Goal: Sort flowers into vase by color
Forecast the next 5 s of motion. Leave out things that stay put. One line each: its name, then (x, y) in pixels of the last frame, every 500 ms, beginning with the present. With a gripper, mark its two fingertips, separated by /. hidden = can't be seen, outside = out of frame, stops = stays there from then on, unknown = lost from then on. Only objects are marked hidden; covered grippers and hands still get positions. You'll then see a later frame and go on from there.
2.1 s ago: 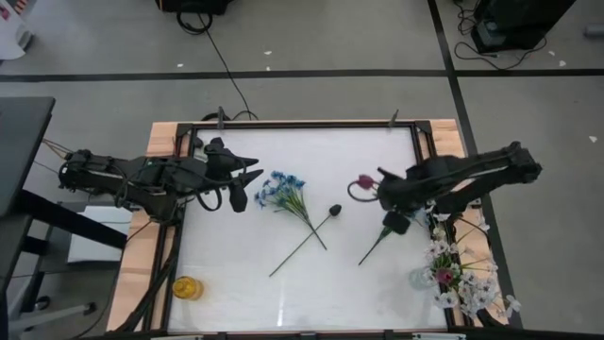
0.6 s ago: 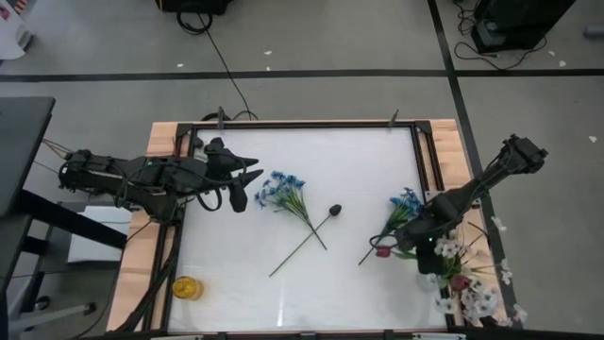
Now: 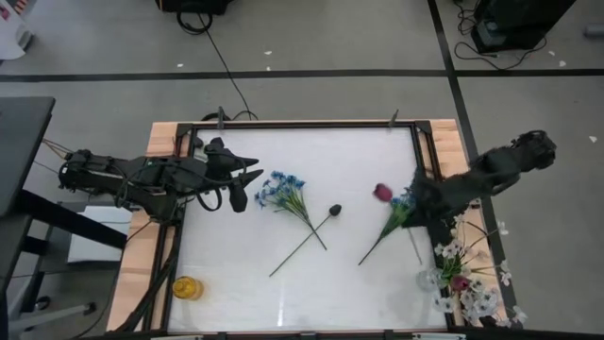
red tulip: (401, 214) (421, 219) (428, 235) (436, 250) (443, 263) (450, 265) (455, 267) (450, 274) (447, 280) (445, 278) (435, 272)
white flower bunch: (471, 280) (471, 280) (471, 280) (471, 280) (471, 281) (471, 281) (472, 282) (476, 287) (478, 293) (472, 288) (462, 280)
dark red flower: (456, 282) (456, 282) (456, 282) (456, 282) (456, 282) (456, 282) (457, 283) (462, 288) (469, 297) (461, 291) (446, 283)
robot's right gripper: (402, 227)/(402, 226) (427, 233)/(427, 232) (439, 249)/(438, 248) (439, 265)/(438, 264) (448, 267)/(447, 266) (469, 261)/(468, 260) (461, 273)/(459, 273) (457, 279)/(456, 279) (458, 284)/(457, 284) (446, 280)/(442, 279) (429, 272)/(426, 270)

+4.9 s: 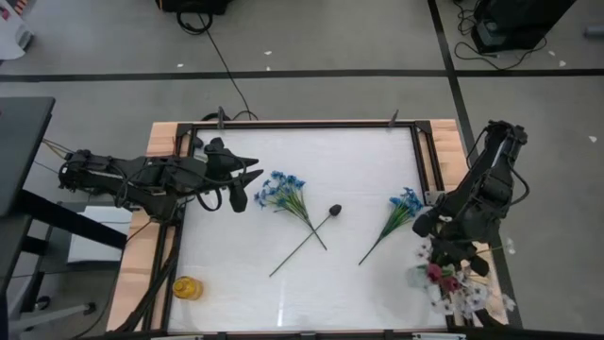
blue flower bunch: (288, 199) (288, 199) (288, 199) (288, 199) (288, 199) (288, 199) (288, 199) (288, 199) (292, 198) (289, 166) (282, 131)
black flower with bare stem: (310, 235) (310, 235) (310, 235) (310, 235) (310, 235) (310, 235) (310, 235) (310, 235) (312, 234) (303, 234) (293, 236)
robot's left gripper: (258, 160)/(263, 169) (258, 160)/(263, 169) (258, 160)/(263, 169) (258, 160)/(263, 169) (259, 158)/(264, 168) (260, 154)/(265, 164) (260, 154)/(265, 164) (245, 165)/(250, 173) (252, 171)/(258, 179) (258, 168)/(264, 175) (259, 165)/(265, 171)
robot's right gripper: (432, 273)/(429, 271) (438, 274)/(428, 267) (457, 264)/(442, 255) (422, 187)/(418, 174) (390, 161)/(393, 154) (336, 159)/(343, 156) (300, 183)/(306, 181) (298, 210)/(303, 204) (304, 216)/(310, 210) (299, 195)/(300, 194) (297, 147)/(297, 146)

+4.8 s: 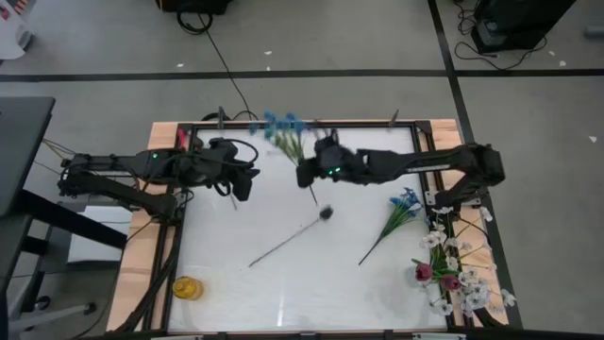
blue flower bunch: (287, 142) (275, 116) (268, 132) (261, 147) (255, 162) (206, 206) (175, 223) (172, 218) (175, 211) (191, 189) (207, 167)
robot's left gripper: (254, 165)/(260, 170) (275, 155)/(279, 163) (294, 156)/(296, 165) (296, 160)/(297, 164) (274, 189)/(274, 190) (219, 227)/(219, 227) (187, 251)/(187, 251) (187, 242)/(187, 242) (217, 237)/(217, 237) (284, 202)/(284, 202) (274, 184)/(274, 184)
robot's right gripper: (299, 163)/(299, 162) (291, 145)/(291, 145) (288, 153)/(288, 152) (288, 156)/(288, 156) (293, 146)/(295, 141) (305, 134)/(308, 129) (307, 134)/(311, 130) (305, 136)/(308, 132) (298, 145)/(300, 141) (295, 159)/(297, 155) (299, 147)/(302, 144)

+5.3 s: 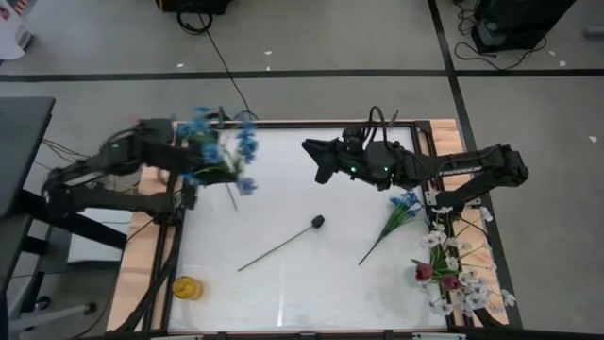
blue flower bunch: (217, 154) (180, 154) (180, 161) (188, 166) (211, 179) (177, 190) (169, 227) (176, 237) (182, 248) (193, 249) (207, 242)
yellow glass vase: (188, 288) (188, 288) (188, 288) (188, 288) (188, 288) (188, 288) (188, 288) (199, 280) (211, 272) (217, 268) (219, 266)
robot's left gripper: (237, 179)/(237, 179) (203, 183)/(203, 183) (206, 195)/(206, 195) (201, 210)/(201, 210) (224, 220)/(224, 220) (197, 233)/(197, 233) (179, 260)/(179, 260) (174, 280)/(174, 280) (191, 276)/(191, 276) (211, 255)/(211, 255) (221, 244)/(215, 255)
robot's right gripper: (303, 143)/(306, 140) (308, 142)/(313, 140) (310, 148)/(314, 146) (311, 145)/(316, 143) (313, 141)/(317, 140) (309, 147)/(313, 145) (311, 159)/(315, 159) stops

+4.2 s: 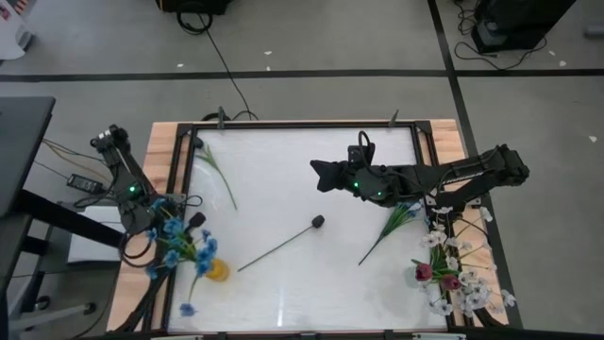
blue flower bunch: (185, 252) (198, 246) (212, 240) (222, 237) (221, 244) stops
robot's left gripper: (202, 265)/(202, 265) (218, 248)/(216, 252) (218, 240)/(212, 253) (204, 207)/(202, 217) (194, 177)/(199, 181) (214, 185)/(221, 187) (219, 170)/(227, 170) (211, 161)/(221, 160) (210, 162)/(223, 160) (213, 164)/(220, 162) (214, 164)/(216, 164)
robot's right gripper: (311, 161)/(315, 161) (311, 160)/(316, 159) (310, 160)/(316, 158) (308, 161)/(315, 159) (308, 165)/(314, 163) (309, 160)/(315, 157) (307, 157)/(312, 153) (314, 162)/(320, 158) (324, 150)/(331, 146) (328, 146)/(334, 143) (326, 153)/(332, 149)

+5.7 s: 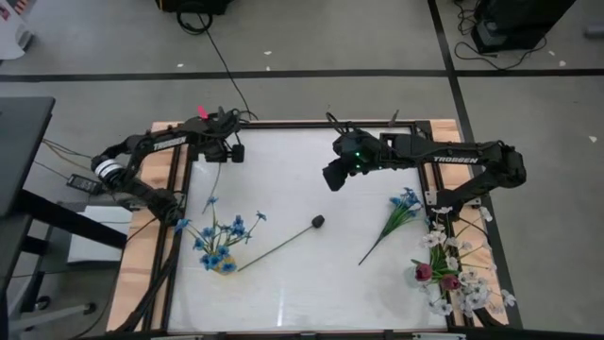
black tulip with green leaves: (218, 170) (230, 167) (241, 163) (243, 149) (226, 147) (190, 168) (163, 185) (165, 202) (186, 204) (196, 211) (202, 219)
robot's left gripper: (221, 159)/(222, 159) (230, 153)/(231, 153) (242, 164)/(243, 165) (247, 153)/(247, 153) (229, 157)/(229, 158) (198, 176)/(197, 177) (169, 191)/(169, 192) (161, 211)/(160, 212) (184, 211)/(183, 212) (191, 216)/(191, 217) (196, 230)/(195, 231)
robot's right gripper: (324, 170)/(329, 165) (324, 169)/(329, 164) (322, 175)/(328, 169) (323, 183)/(329, 178) (311, 177)/(317, 174) (304, 178)/(309, 176) (322, 185)/(327, 185) (323, 183)/(327, 184) (322, 186)/(326, 186) (319, 186)/(324, 186) (315, 185)/(320, 185)

